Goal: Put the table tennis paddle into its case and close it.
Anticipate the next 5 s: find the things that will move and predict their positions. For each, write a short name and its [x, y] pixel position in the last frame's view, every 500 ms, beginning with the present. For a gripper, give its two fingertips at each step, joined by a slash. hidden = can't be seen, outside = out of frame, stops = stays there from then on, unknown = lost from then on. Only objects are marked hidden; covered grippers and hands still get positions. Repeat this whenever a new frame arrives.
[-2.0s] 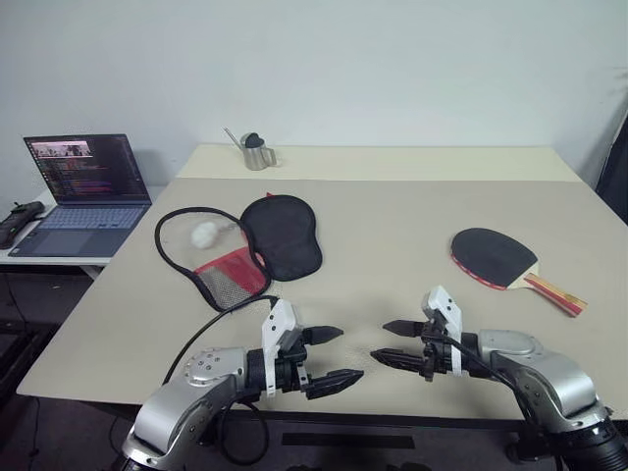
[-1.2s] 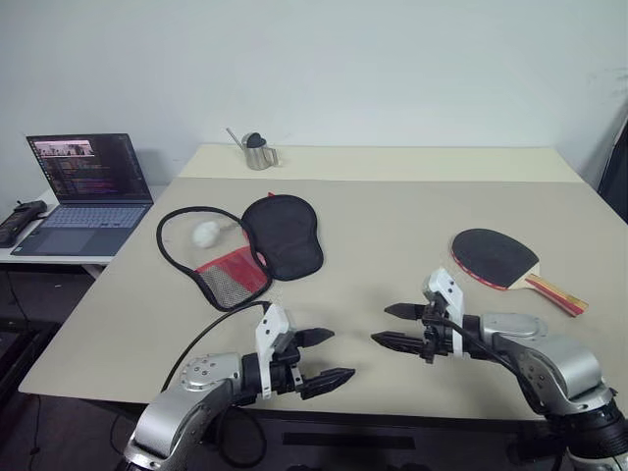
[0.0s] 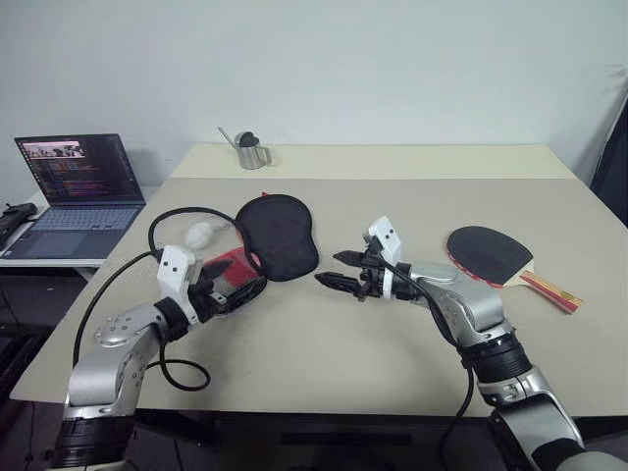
table tennis paddle: [501, 263] [500, 262] [491, 257] [489, 256] [489, 256] [489, 256] [496, 259] stops
left gripper: [233, 261]/[266, 279] [259, 268]/[287, 281] [204, 253]/[238, 264] [207, 258]/[241, 265] [233, 265]/[265, 267] [258, 273]/[289, 270] [269, 271]/[289, 261] [277, 259]/[295, 254] [272, 263]/[290, 258] [272, 263]/[290, 259] [281, 262]/[294, 260]
right gripper: [333, 255]/[314, 276] [335, 259]/[317, 280] [317, 247]/[296, 267] [311, 244]/[293, 266] [320, 246]/[304, 270] [330, 249]/[316, 274] [345, 251]/[338, 281] [351, 252]/[342, 281] [356, 254]/[347, 283] stops

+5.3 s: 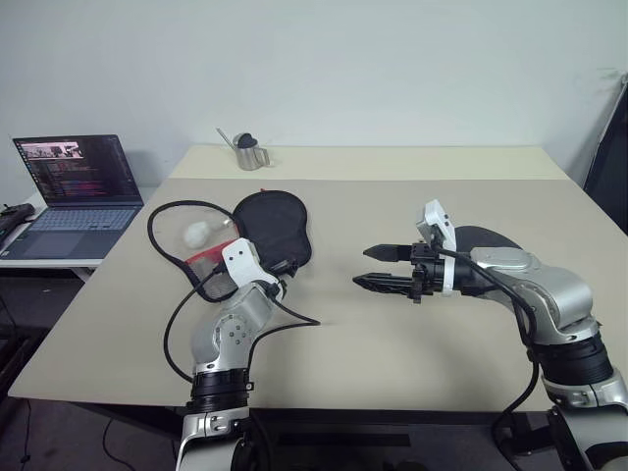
red and black paddle case: [233, 240] [228, 238] [227, 236] [227, 237] [226, 237] [227, 238] [293, 246] [345, 251] [348, 251] [345, 251] [341, 250]
white zipper charm: [197, 235] [197, 232] [198, 232] [198, 232] [198, 232] [198, 232] [251, 218] [298, 217] [302, 218] [298, 218] [293, 218]
left gripper: [286, 261]/[295, 260] [260, 264]/[269, 264] [247, 263]/[263, 263] [253, 255]/[287, 256] [268, 256]/[299, 259] [285, 257]/[301, 260] [331, 279]/[336, 283] [378, 282]/[383, 285] [357, 262]/[386, 277] [304, 252]/[327, 272] [274, 245]/[292, 269]
right gripper: [362, 252]/[352, 280] [363, 255]/[353, 282] [363, 256]/[353, 283] [364, 257]/[353, 284] [365, 258]/[354, 284] [366, 258]/[354, 284] [378, 252]/[365, 278] [414, 244]/[395, 268] [412, 244]/[394, 264] [412, 246]/[390, 265] [410, 249]/[386, 269]

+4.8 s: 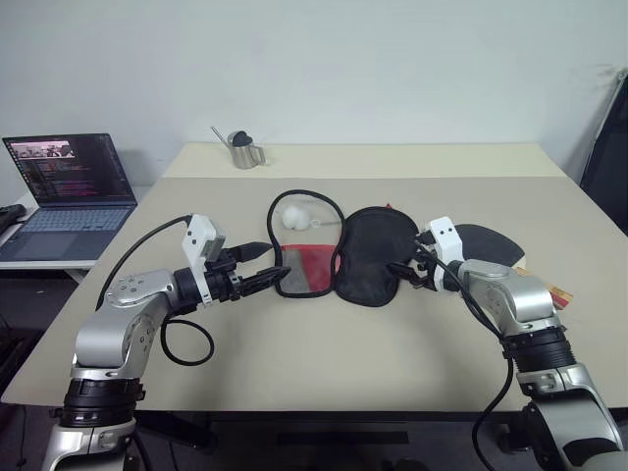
table tennis paddle: [495, 259] [493, 258] [493, 258] [491, 258] [489, 257] [491, 258] [491, 258] [491, 258] [491, 258] [486, 258] [481, 257]
red and black paddle case: [342, 250] [341, 250] [341, 250] [339, 250] [344, 251] [354, 253] [363, 254] stops
left gripper: [273, 245]/[291, 269] [277, 244]/[293, 269] [282, 242]/[296, 270] [284, 242]/[298, 270] [294, 248]/[307, 278] [310, 257]/[321, 288] [319, 257]/[329, 288] [329, 255]/[338, 288] [349, 253]/[358, 287] stops
right gripper: [411, 246]/[387, 266] [408, 255]/[383, 272] [405, 264]/[378, 277] [386, 275]/[371, 281] [388, 273]/[384, 277] [411, 268]/[408, 273] [424, 266]/[417, 272] [455, 257]/[432, 269] [510, 258]/[490, 275] [512, 268]/[490, 285] [515, 278]/[490, 294]

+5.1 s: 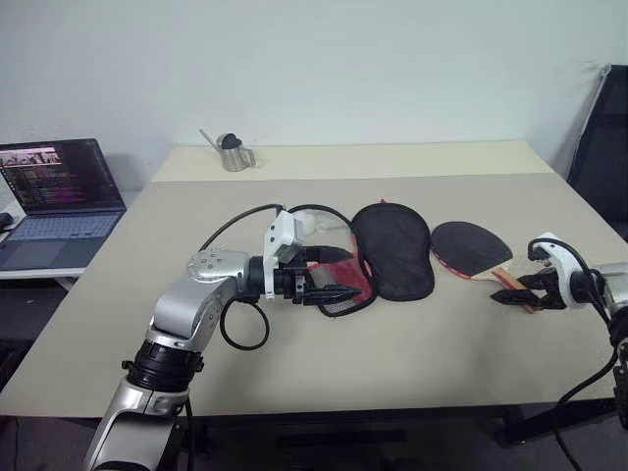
table tennis paddle: [480, 257] [477, 255] [478, 251] [480, 247] [416, 219] [388, 227] [382, 230] [380, 231] [380, 231] [382, 231] [386, 231]
red and black paddle case: [360, 256] [358, 255] [357, 254] [356, 253] [354, 252] [350, 251] [347, 251] [345, 250] [346, 250] stops
left gripper: [353, 255]/[362, 290] [343, 253]/[353, 287] [330, 249]/[340, 282] [316, 246]/[327, 278] [292, 249]/[305, 279] [288, 249]/[303, 279] [291, 249]/[306, 279] [292, 248]/[307, 277] [273, 248]/[291, 272] [242, 257]/[263, 273] [266, 254]/[286, 268]
right gripper: [515, 280]/[490, 296] [503, 276]/[481, 288] [501, 271]/[481, 280] [498, 267]/[482, 273] [436, 244]/[419, 249] [408, 251]/[392, 256] [397, 250]/[374, 255] [387, 239]/[359, 246] [385, 225]/[364, 244] [395, 232]/[376, 260] [396, 231]/[376, 258]

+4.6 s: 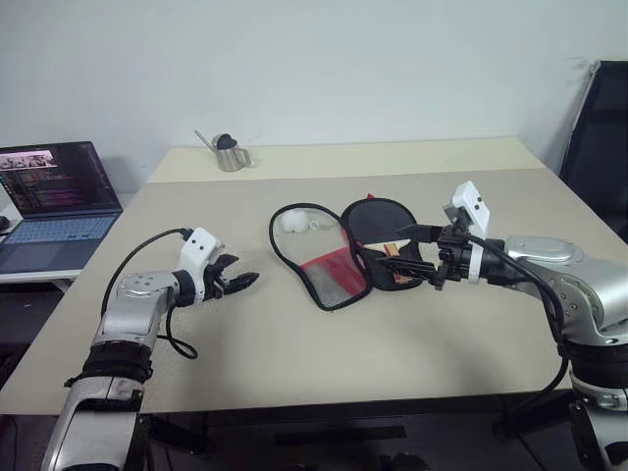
table tennis paddle: [383, 231] [387, 231] [387, 231] [385, 230] [384, 230] [377, 230] [368, 230] [363, 232] [360, 243] [356, 281] [354, 306]
red and black paddle case: [347, 250] [351, 250] [374, 240] [386, 236] [384, 238] [377, 238] [368, 239] [362, 239] [359, 251] [354, 293] [353, 319]
white zipper charm: [294, 222] [298, 220] [298, 219] [297, 219] [296, 219] [290, 220] [281, 222] [276, 223] [276, 223] [292, 230] [307, 240]
left gripper: [238, 258]/[260, 274] [273, 253]/[292, 267] [332, 219]/[353, 236] [348, 203]/[368, 222] [312, 212]/[329, 233] [302, 214]/[320, 236] [303, 212]/[321, 235] [295, 227]/[312, 250] [287, 264]/[298, 291] [297, 309]/[302, 344] [304, 326]/[307, 363]
right gripper: [395, 232]/[376, 260] [396, 231]/[376, 258] [443, 218]/[417, 242] [461, 215]/[432, 234] [440, 222]/[413, 242] [423, 233]/[395, 248] [405, 243]/[382, 250] [386, 248]/[376, 252] [380, 266]/[374, 270] [373, 310]/[368, 315] [373, 340]/[368, 345]

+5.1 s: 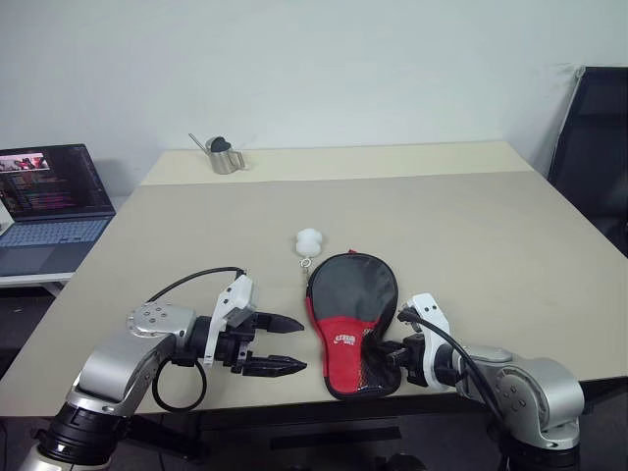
left gripper: [305, 328]/[307, 365] [309, 324]/[312, 361] [306, 313]/[314, 346] [272, 255]/[293, 275] [285, 249]/[308, 263] [298, 242]/[322, 252] [305, 247]/[324, 253] [311, 250]/[317, 251] [307, 254]/[312, 256] [323, 247]/[328, 250] [346, 242]/[351, 244]
right gripper: [373, 345]/[368, 350] [378, 344]/[370, 353] [406, 306]/[376, 334] [349, 281]/[329, 309] [344, 283]/[320, 310] [339, 286]/[312, 310] [343, 285]/[318, 309] [349, 283]/[327, 301] [357, 280]/[335, 300] [355, 296]/[334, 313] [354, 307]/[332, 324]

